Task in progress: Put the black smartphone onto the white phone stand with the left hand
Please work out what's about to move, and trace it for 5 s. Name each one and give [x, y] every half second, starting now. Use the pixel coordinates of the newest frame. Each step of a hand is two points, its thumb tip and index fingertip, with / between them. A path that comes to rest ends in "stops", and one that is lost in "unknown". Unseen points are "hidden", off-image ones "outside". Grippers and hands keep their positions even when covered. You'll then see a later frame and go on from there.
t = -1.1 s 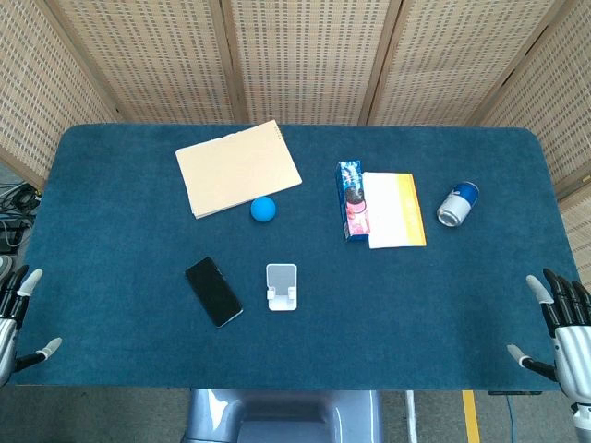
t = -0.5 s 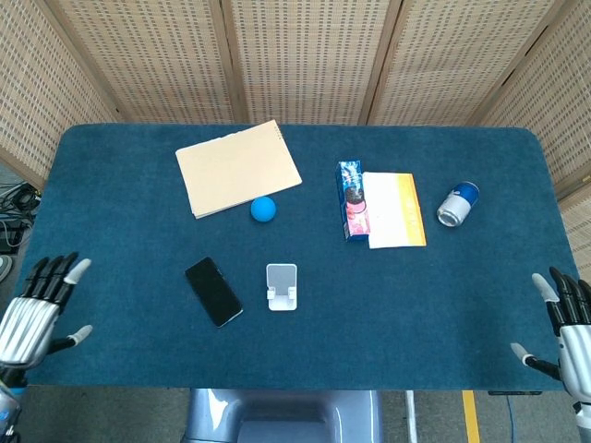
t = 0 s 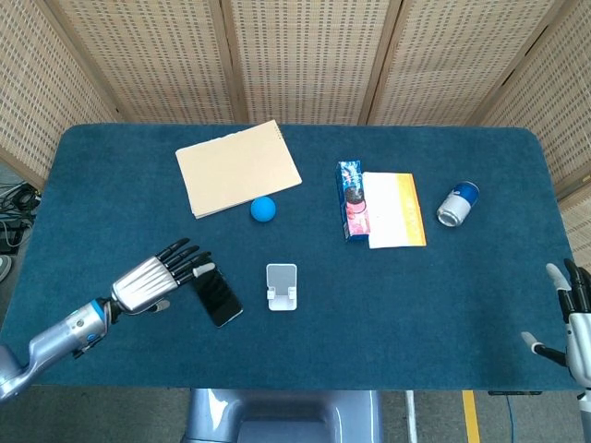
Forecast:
black smartphone: [214, 292] [214, 292] [214, 292] [210, 288] [210, 262] [242, 240] [273, 258] [278, 259] [280, 265] stops
left robot hand: [168, 304]/[214, 266] [193, 305]/[243, 282] [199, 304]/[246, 289] [199, 299]/[234, 289] [202, 277]/[235, 270] [224, 247]/[269, 258] [252, 262]/[295, 272] [258, 261]/[300, 272] [261, 267]/[302, 278] [260, 271]/[318, 297] [248, 269]/[294, 259]
right robot hand: [523, 334]/[549, 265] [532, 328]/[561, 260] [536, 327]/[565, 260] [537, 328]/[567, 261] [533, 330]/[562, 262] [531, 331]/[560, 264] [534, 330]/[564, 263] stops

